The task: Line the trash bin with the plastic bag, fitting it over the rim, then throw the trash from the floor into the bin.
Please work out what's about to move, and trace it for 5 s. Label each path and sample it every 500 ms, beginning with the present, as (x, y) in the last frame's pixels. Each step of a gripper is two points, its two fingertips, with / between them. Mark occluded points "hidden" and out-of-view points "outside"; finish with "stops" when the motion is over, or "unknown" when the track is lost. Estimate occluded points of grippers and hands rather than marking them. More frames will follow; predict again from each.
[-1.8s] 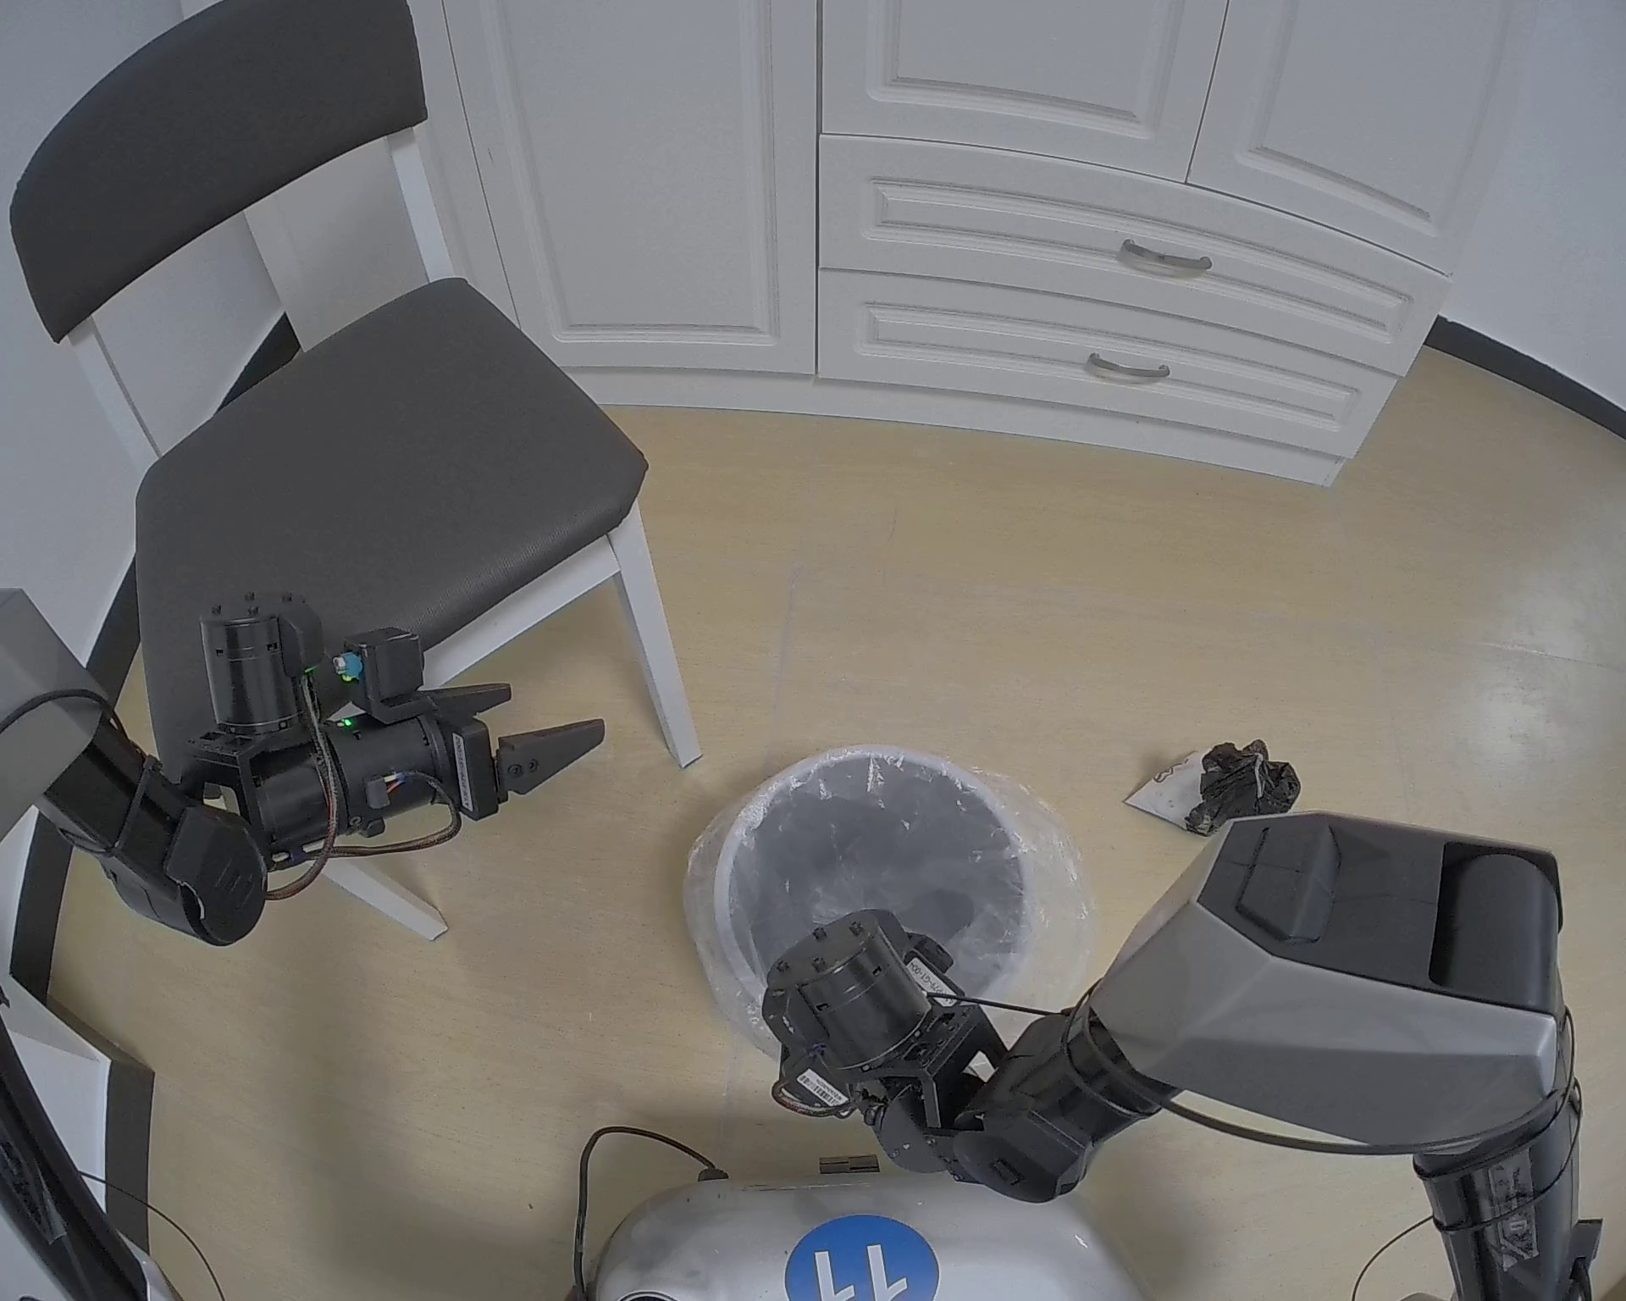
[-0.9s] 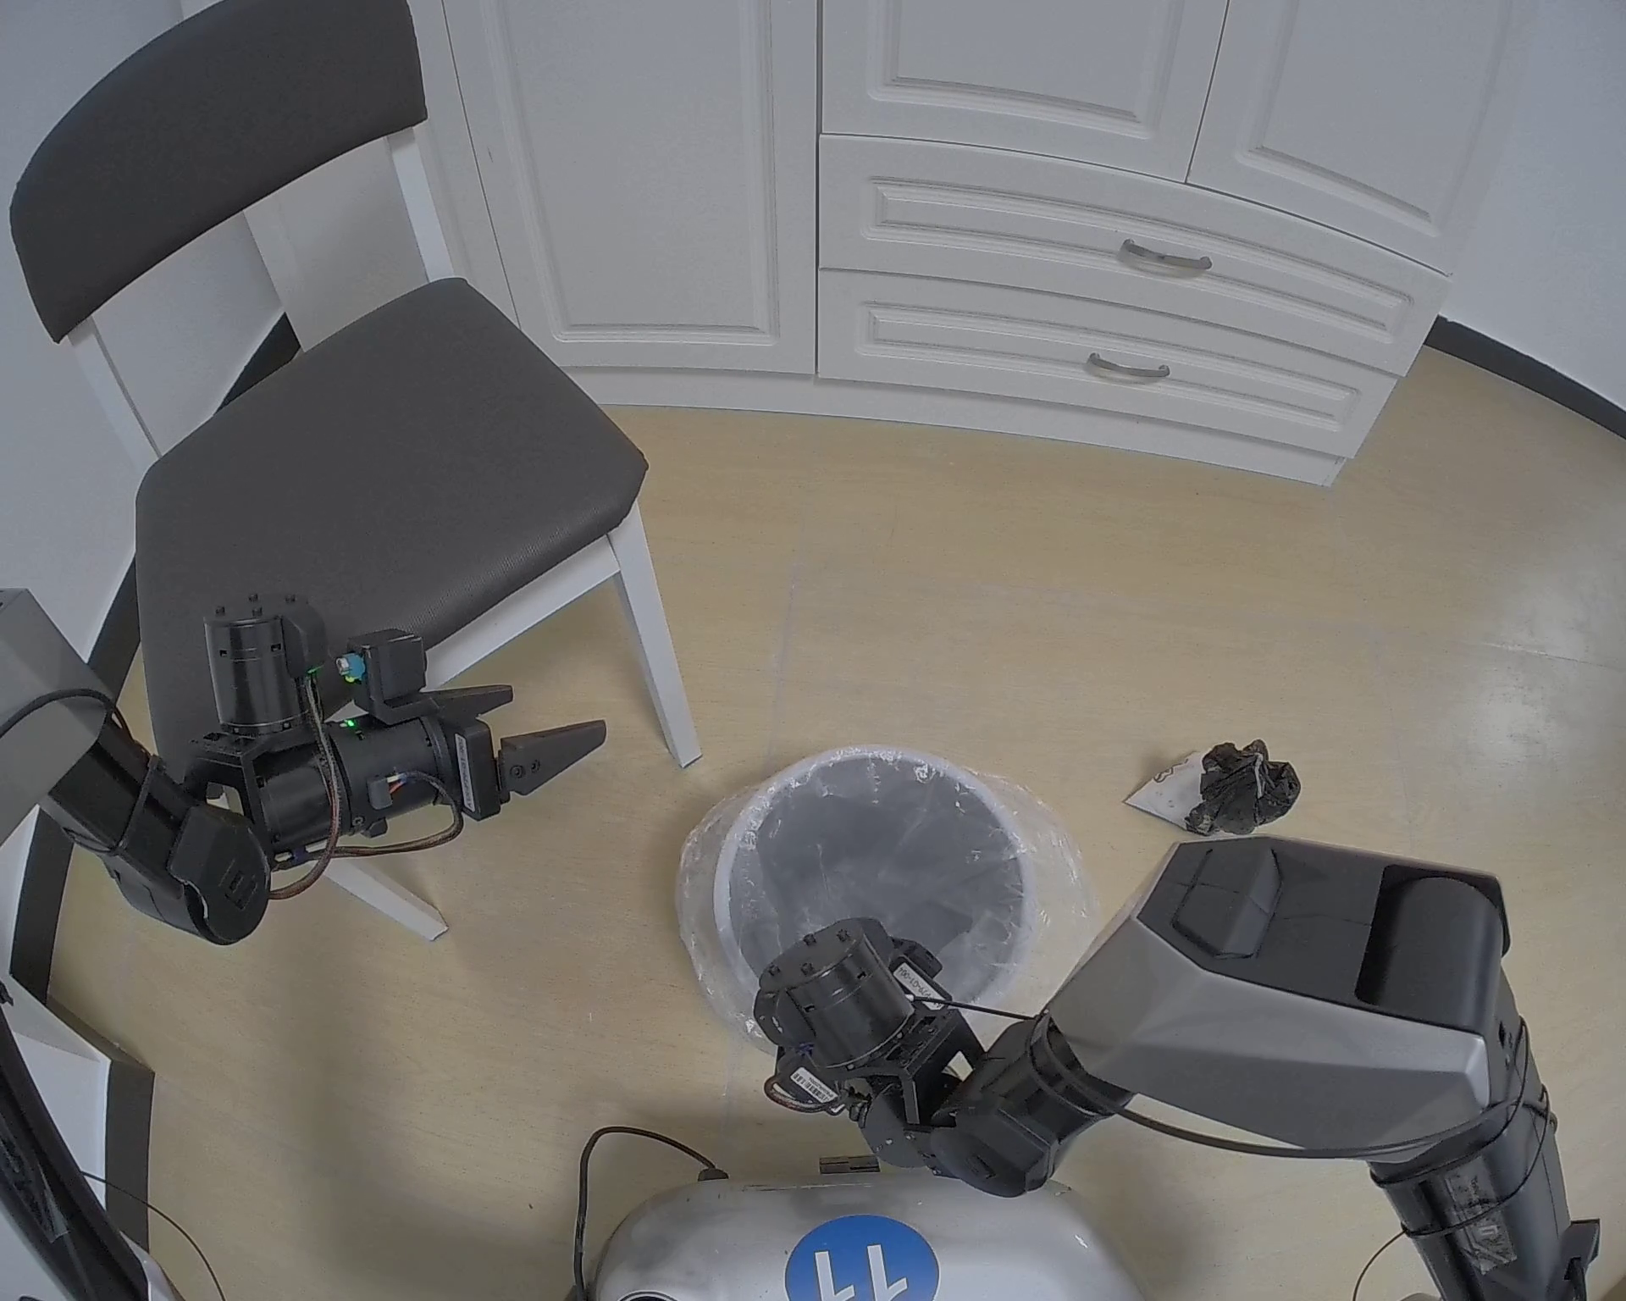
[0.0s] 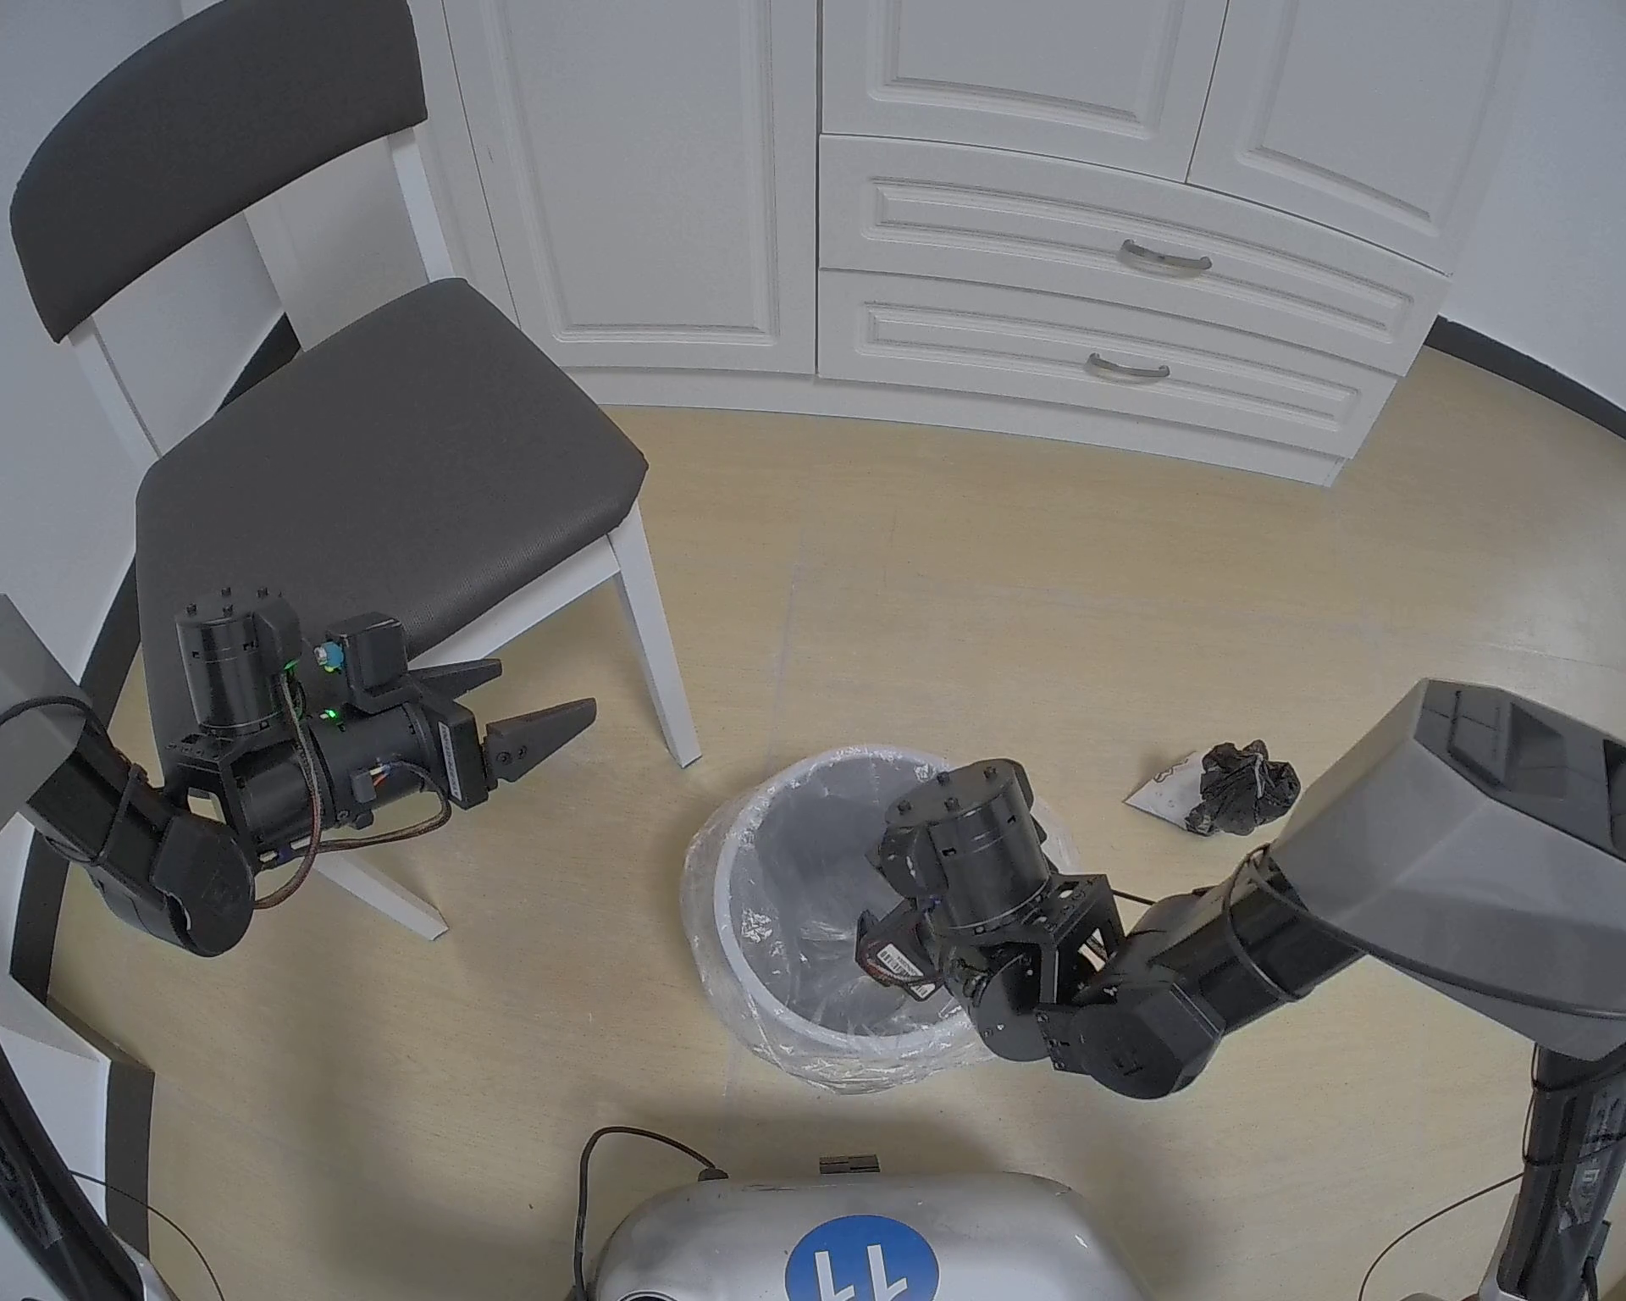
robot's left gripper: (494, 671)/(586, 708) (491, 669)/(582, 706) (490, 662)/(581, 700) (503, 684)/(596, 726) (526, 762)/(632, 821) (380, 627)/(506, 651) (117, 520)/(228, 503) (51, 505)/(165, 475) (37, 490)/(151, 454) stops
robot's right gripper: (874, 913)/(980, 814) (979, 890)/(1071, 803) (1019, 874)/(1110, 791) (960, 894)/(1067, 802) (1055, 830)/(1191, 779) (1255, 620)/(1381, 606) (1337, 532)/(1454, 521) (1382, 562)/(1477, 583) (1321, 646)/(1400, 677) (1264, 725)/(1336, 759) (1236, 694)/(1295, 735)

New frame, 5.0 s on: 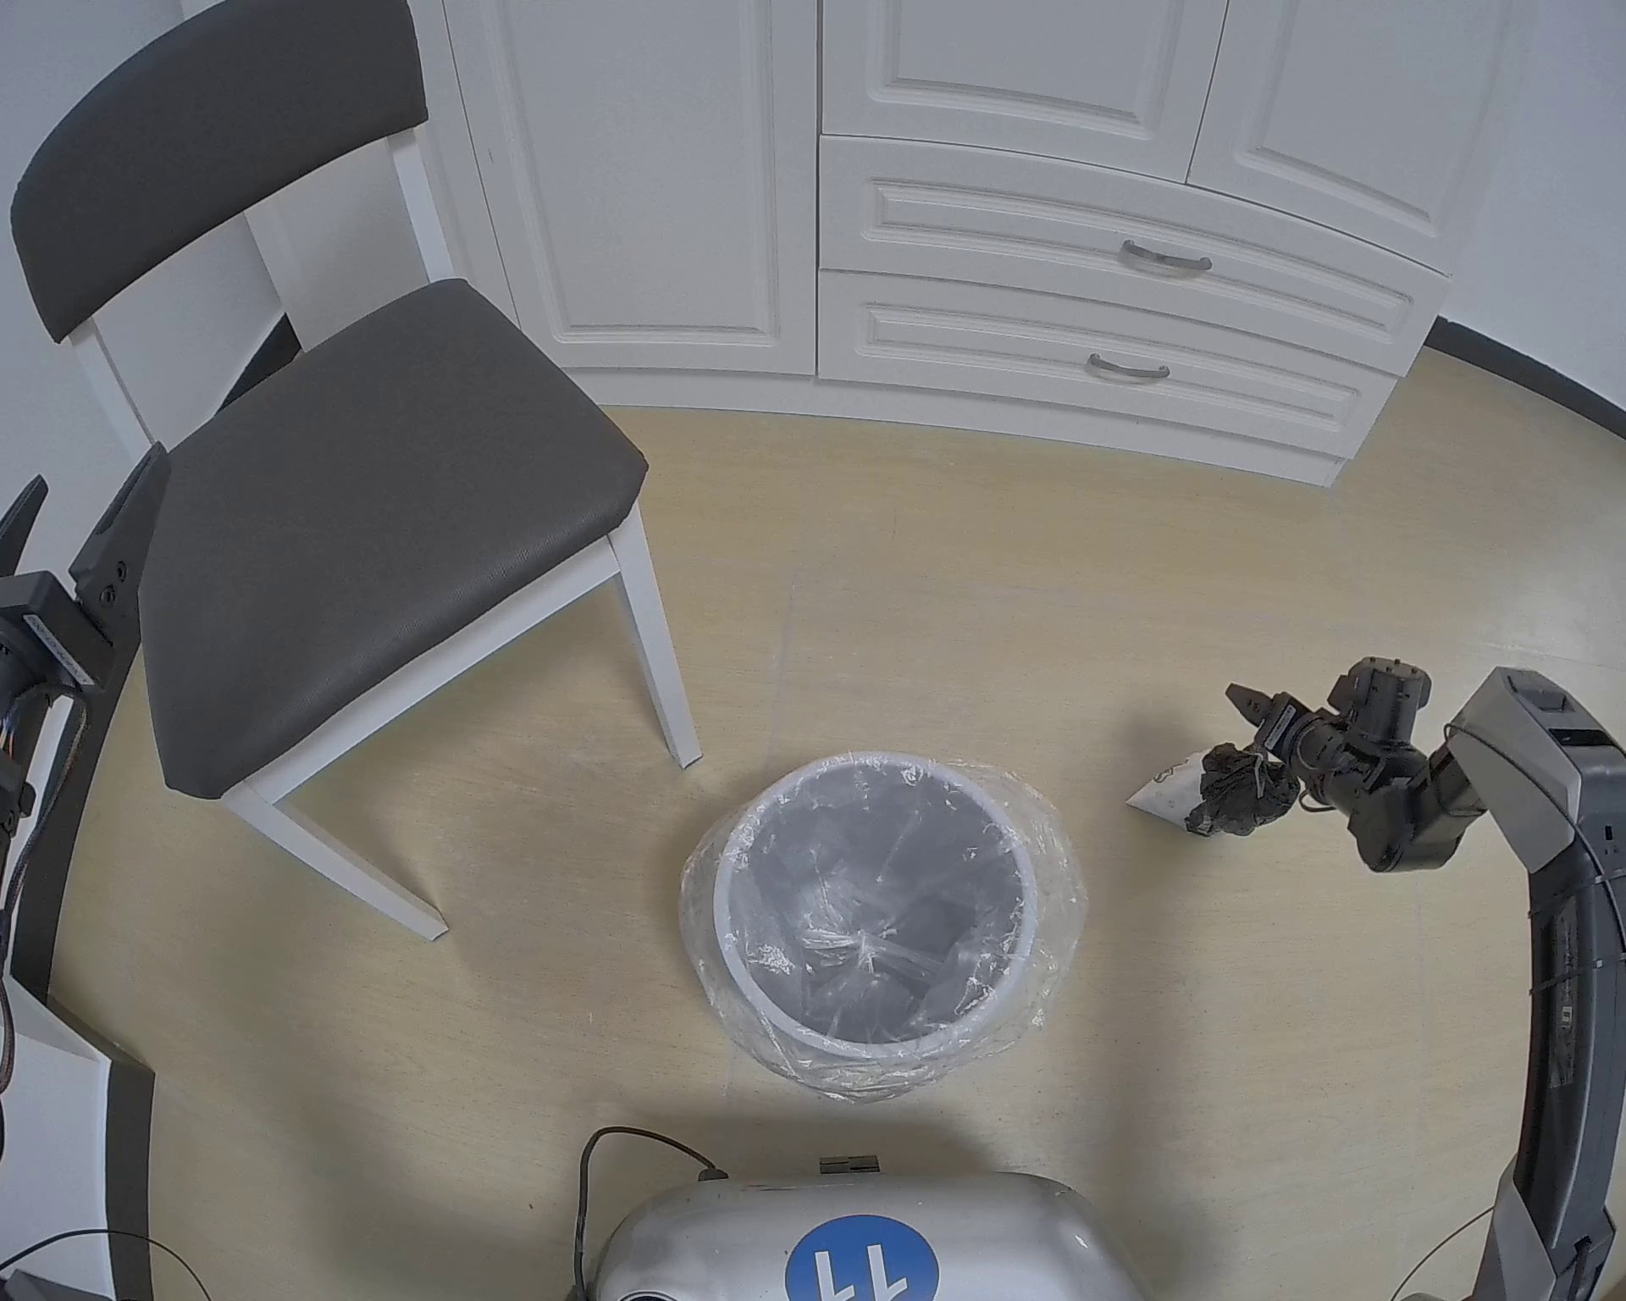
crumpled black and white trash: (1219, 790) (1214, 800) (1212, 803) (1210, 802) (1202, 798) (1203, 796) (1198, 789) (1196, 767) (1205, 689) (1174, 568) (1095, 615)
robot's right gripper: (1236, 694)/(1295, 735) (1212, 768)/(1272, 803) (1203, 799)/(1266, 828) (1201, 806)/(1264, 835) (1230, 819)/(1237, 822) (1233, 838)/(1237, 839) (1228, 816)/(1232, 816) (1256, 786)/(1260, 782) (1286, 706)/(1291, 700) (1251, 583)/(1256, 576) (1188, 547)/(1190, 539)

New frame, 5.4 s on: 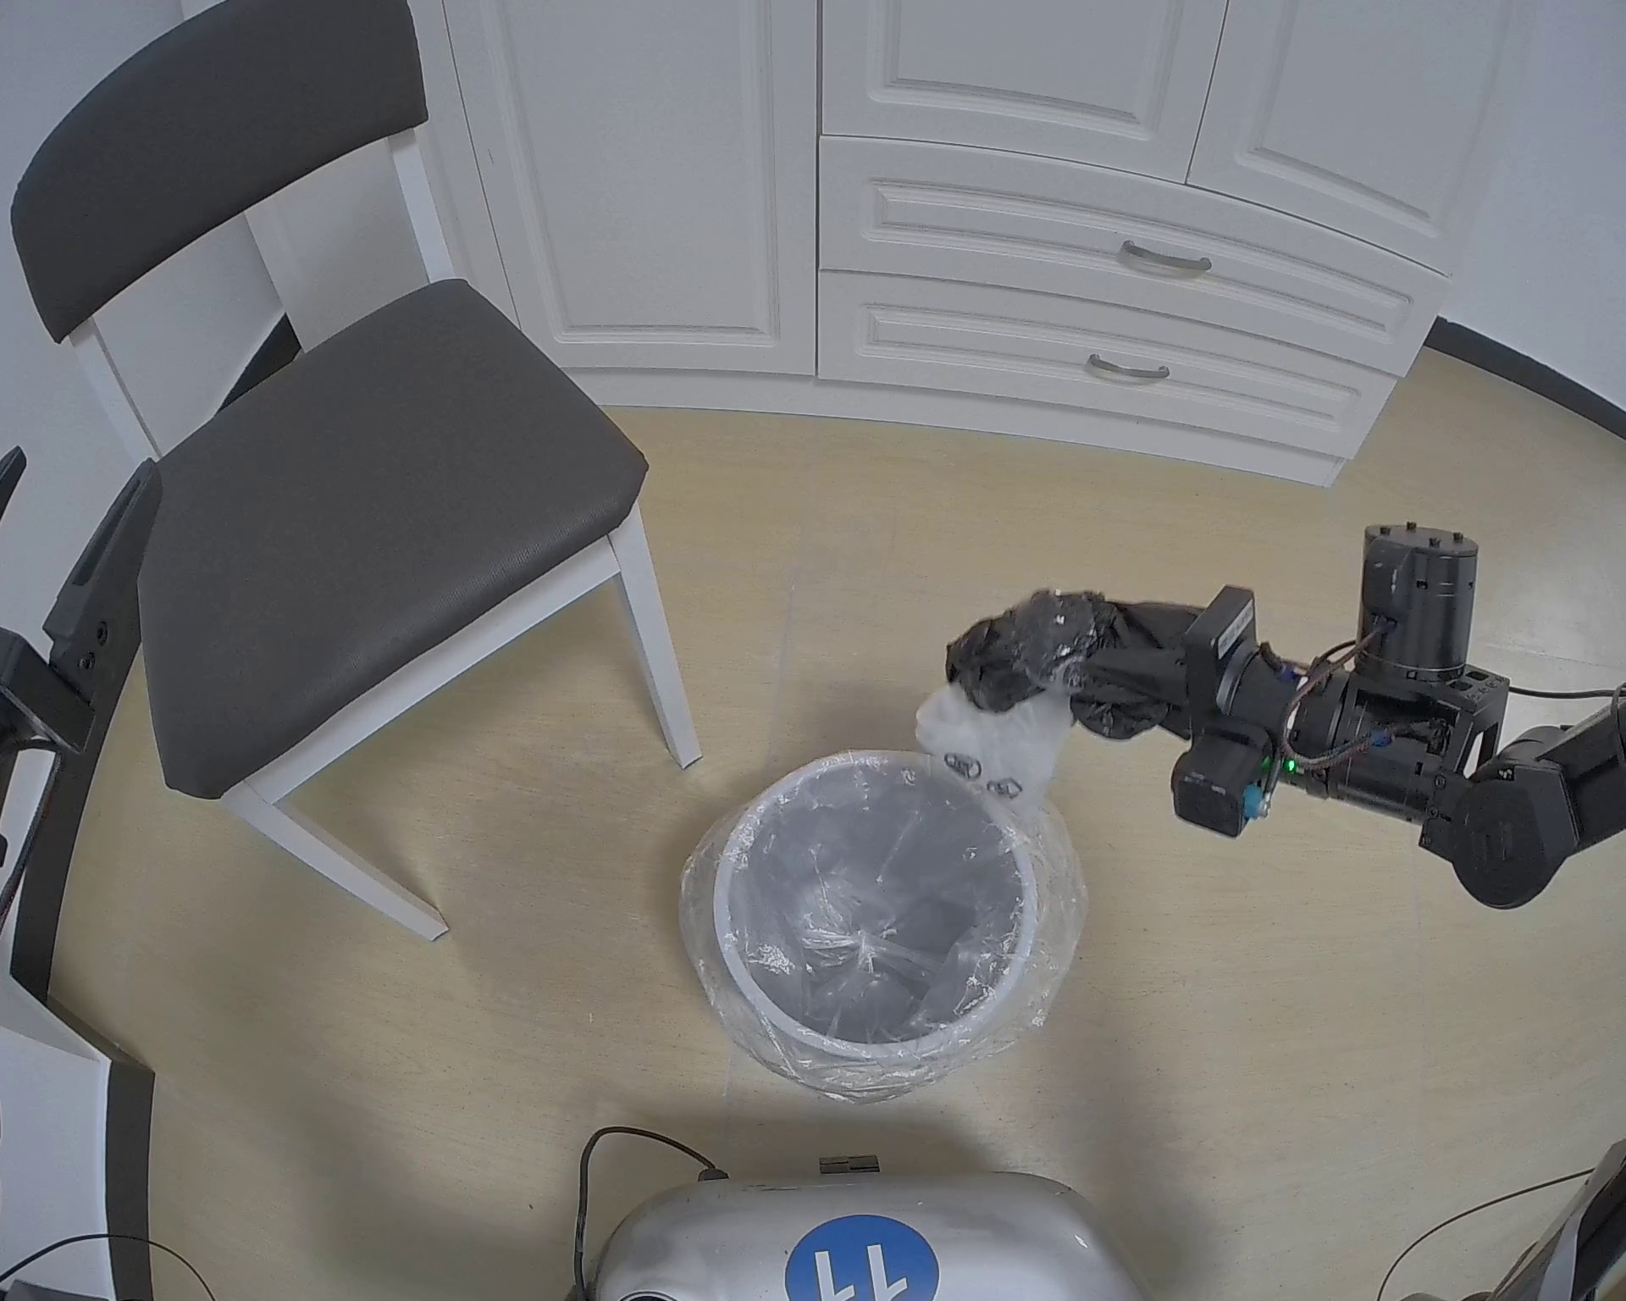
crumpled black and white trash: (1024, 689) (969, 808) (914, 865) (872, 878) (844, 887) (817, 900) (878, 852) (887, 859) (869, 904) (869, 916) (869, 934)
robot's right gripper: (1096, 674)/(1095, 665) (1031, 828)/(1027, 820) (967, 842)/(962, 835) (910, 848)/(905, 842) (884, 863)/(880, 857) (844, 895)/(839, 889) (937, 828)/(932, 822) (916, 846)/(911, 840) (912, 884)/(907, 879) (914, 897)/(909, 892) (931, 946)/(867, 874)

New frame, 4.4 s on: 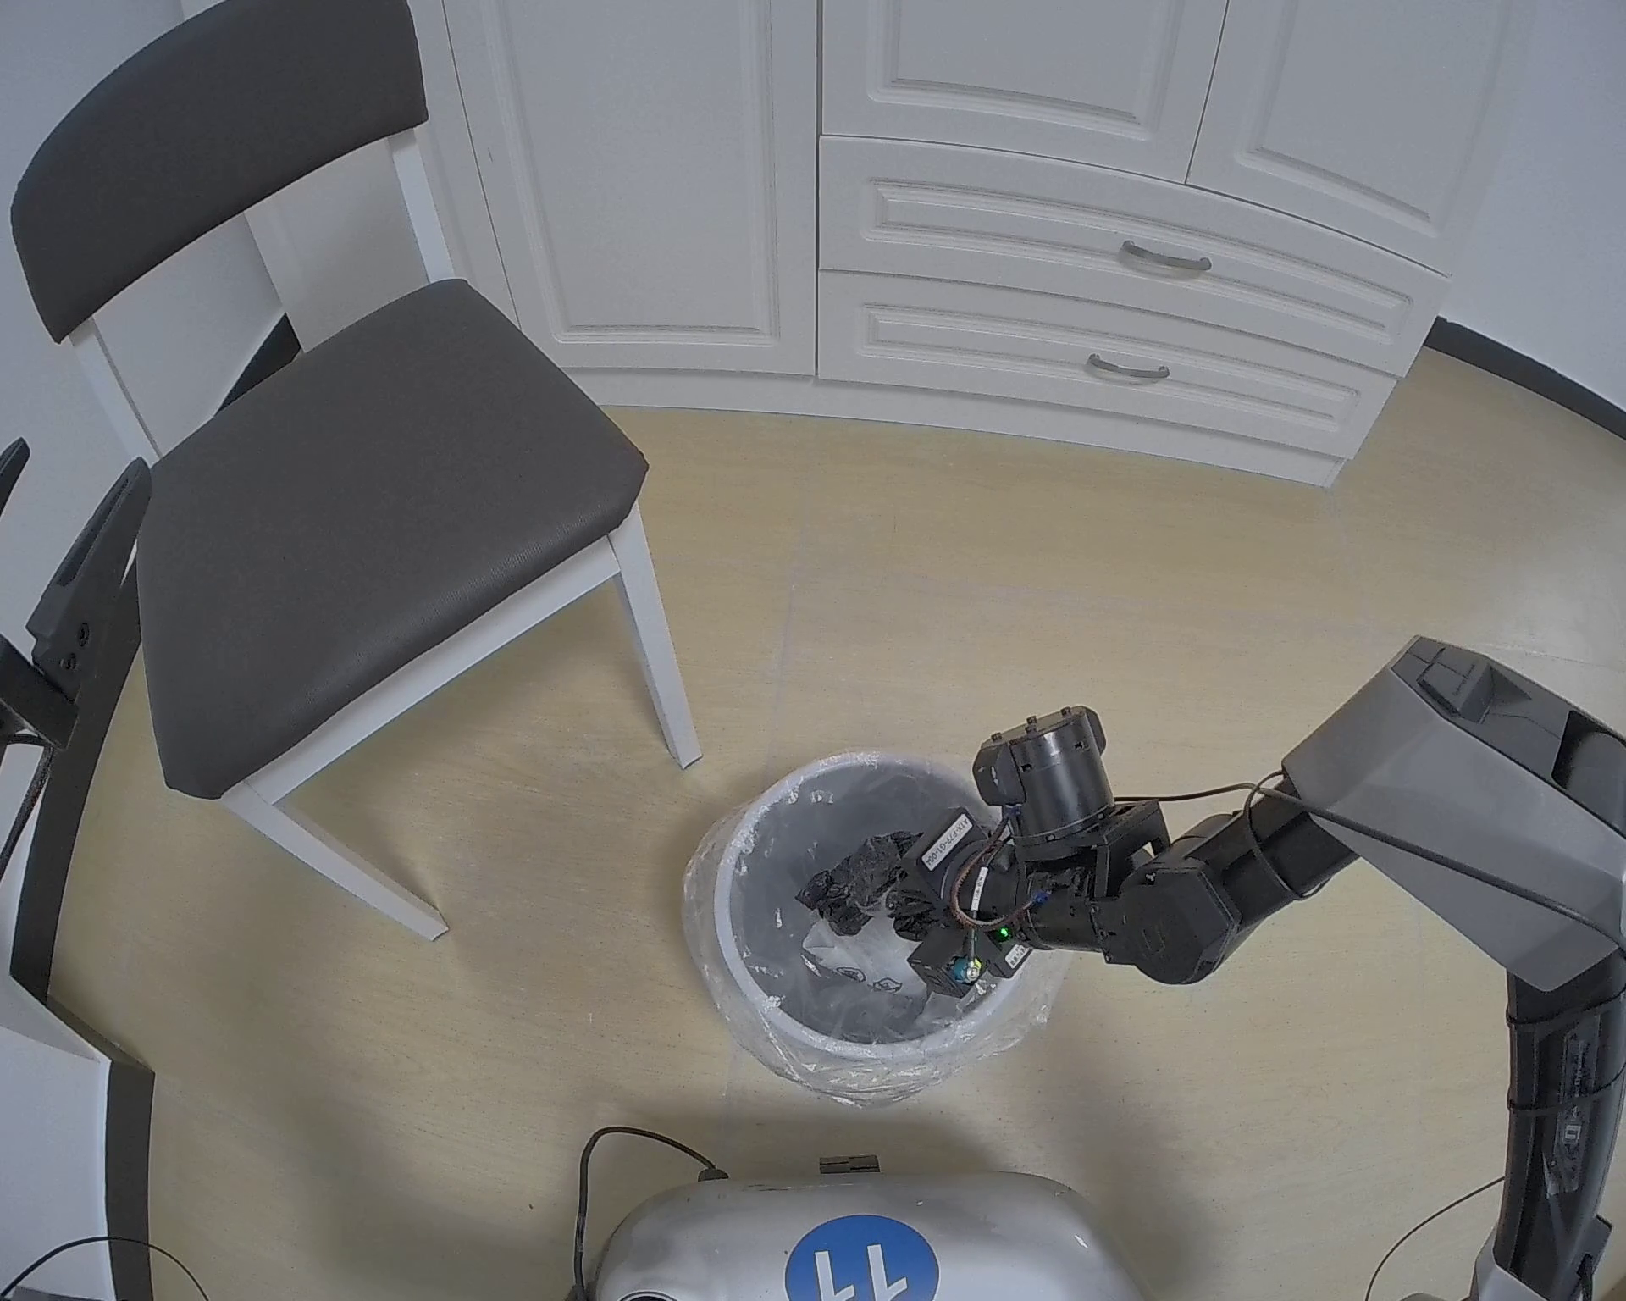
crumpled black and white trash: (869, 912) (869, 930) (869, 948) (828, 925) stops
robot's left gripper: (21, 456)/(135, 472) (20, 454)/(134, 470) (19, 453)/(133, 469) (19, 453)/(132, 469) (21, 459)/(135, 478) (97, 525)/(218, 588) (214, 618)/(345, 697) (251, 664)/(382, 743) (170, 598)/(297, 631) (118, 592)/(238, 603) (81, 646)/(200, 656)
robot's right gripper: (913, 894)/(908, 888) (916, 929)/(882, 890) (925, 957)/(847, 863) (853, 931)/(776, 825) (877, 887)/(807, 762) (1073, 896)/(1100, 727) (1231, 865)/(1349, 766) (1331, 762)/(1436, 751) (1426, 728)/(1524, 741) (1433, 722)/(1526, 741) (1479, 693)/(1564, 709)

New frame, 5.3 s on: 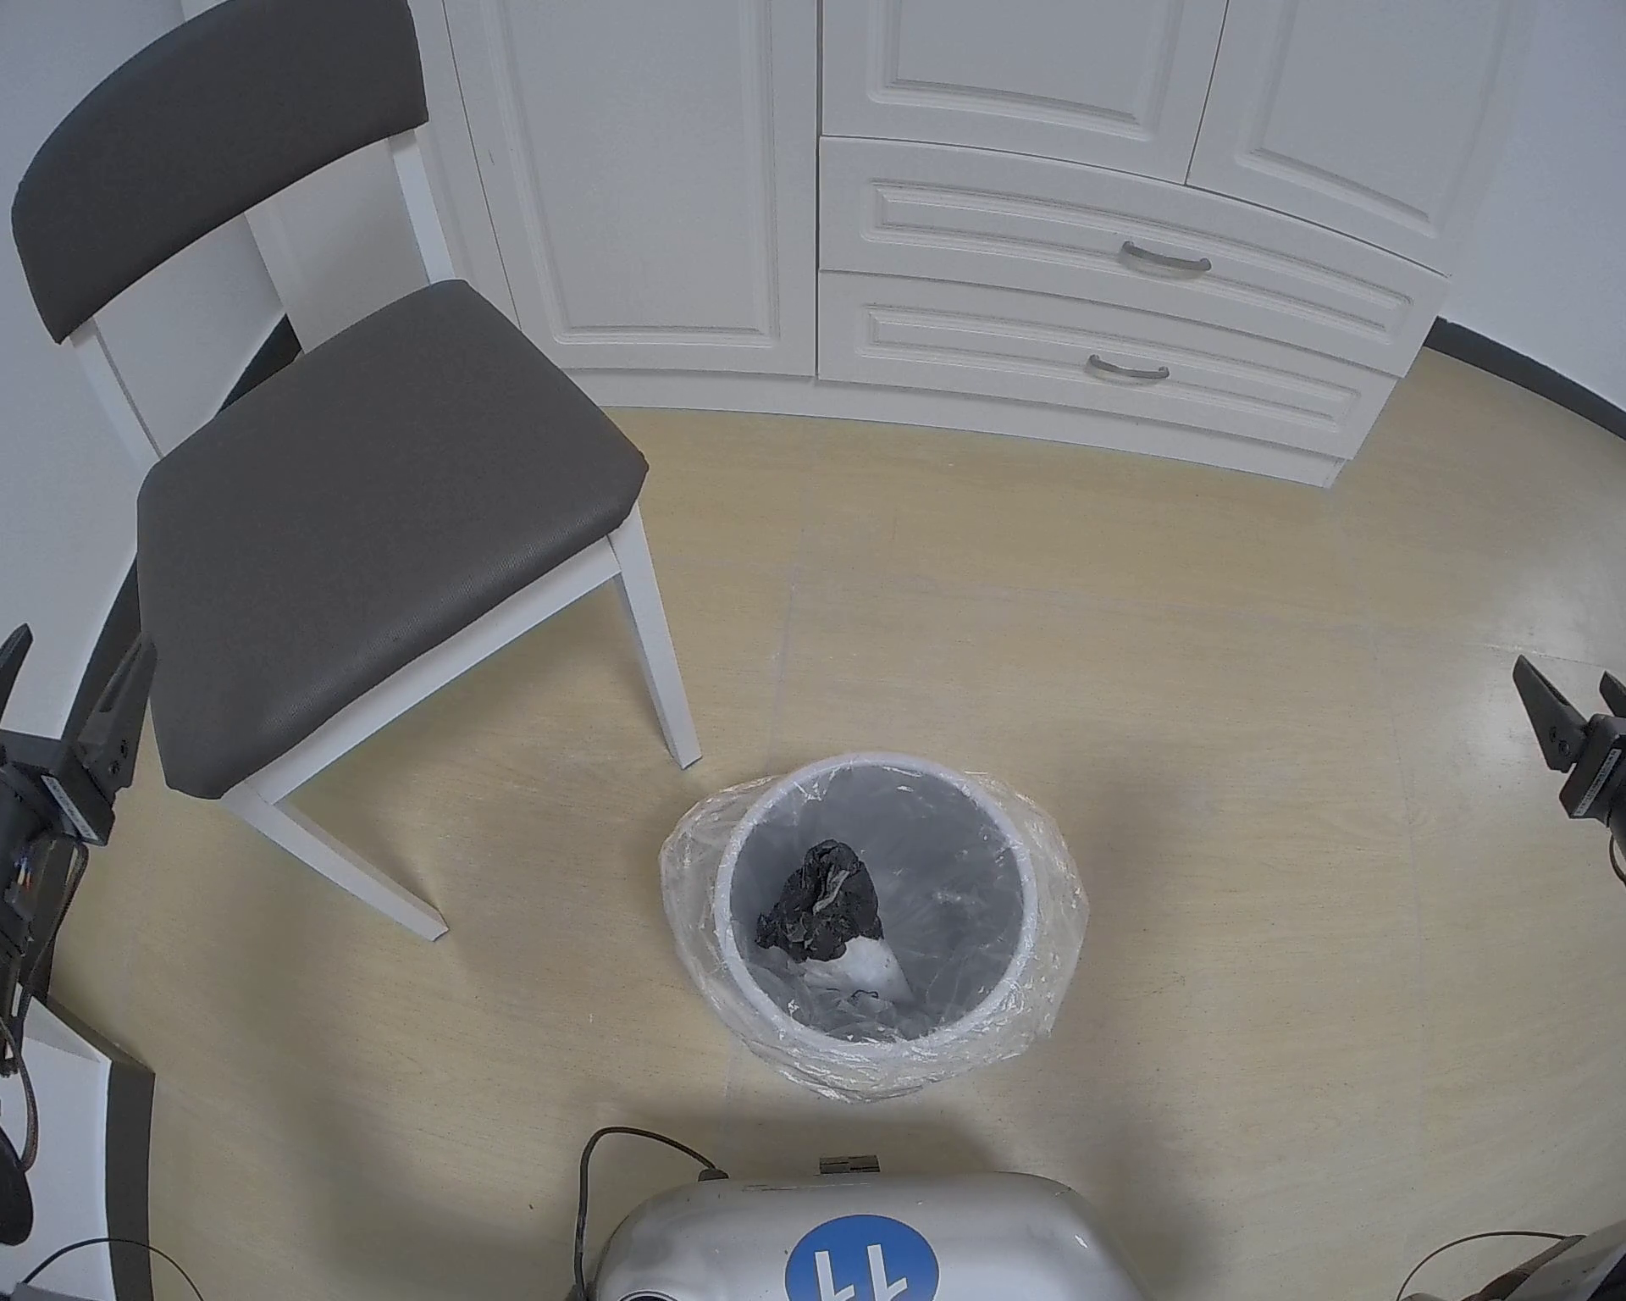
robot's left gripper: (24, 639)/(139, 642) outside/(78, 671) outside outside outside outside outside outside outside (51, 1072)/(166, 1130) (73, 1093)/(189, 1151)
robot's right gripper: (1525, 666)/(1606, 682) (1597, 618)/outside outside outside outside outside outside outside (1624, 996)/outside (1551, 1069)/outside (1547, 1071)/outside

